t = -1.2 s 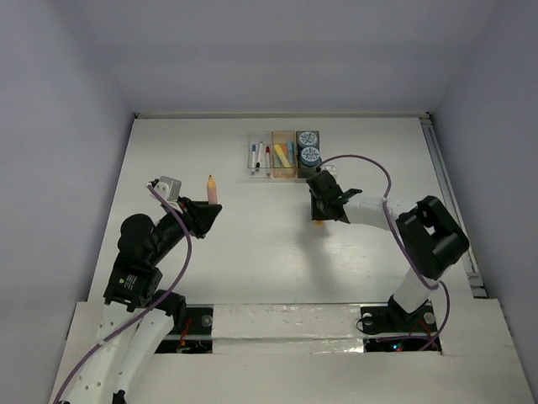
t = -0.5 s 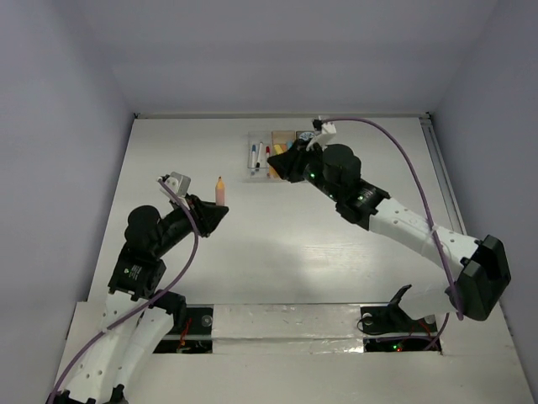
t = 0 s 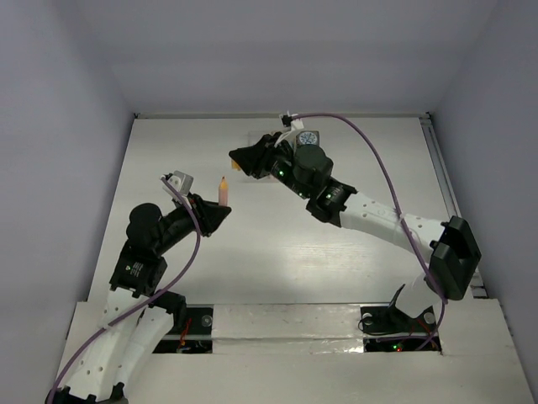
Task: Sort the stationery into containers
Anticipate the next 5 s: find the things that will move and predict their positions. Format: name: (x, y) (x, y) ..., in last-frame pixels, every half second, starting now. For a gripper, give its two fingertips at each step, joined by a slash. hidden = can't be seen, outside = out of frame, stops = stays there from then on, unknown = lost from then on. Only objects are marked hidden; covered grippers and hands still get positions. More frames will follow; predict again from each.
orange highlighter body: (223, 194) (223, 194) (220, 194) (217, 194) (214, 201) (215, 218) (222, 222) (235, 206) (275, 157) (283, 154) (286, 156)
orange highlighter cap: (235, 164) (222, 169) (219, 173) (215, 181) (213, 189) (216, 206) (224, 210) (239, 192) (277, 143) (284, 143) (287, 146)
robot's left gripper: (227, 205)/(230, 206) (226, 205)/(229, 206) (224, 203)/(227, 204) (221, 204)/(224, 205) (217, 211)/(220, 212) (217, 228)/(220, 229) (223, 232)/(225, 232) (221, 208)/(231, 210) (210, 201)/(234, 210) stops
robot's right gripper: (231, 150)/(236, 148) (218, 154)/(224, 152) (216, 158)/(222, 156) (210, 166)/(216, 164) (208, 179)/(213, 178) (211, 200)/(216, 199) (218, 205)/(223, 205) (234, 192)/(239, 192) (281, 124)/(286, 126) (283, 128)/(289, 128) (279, 129)/(304, 128)

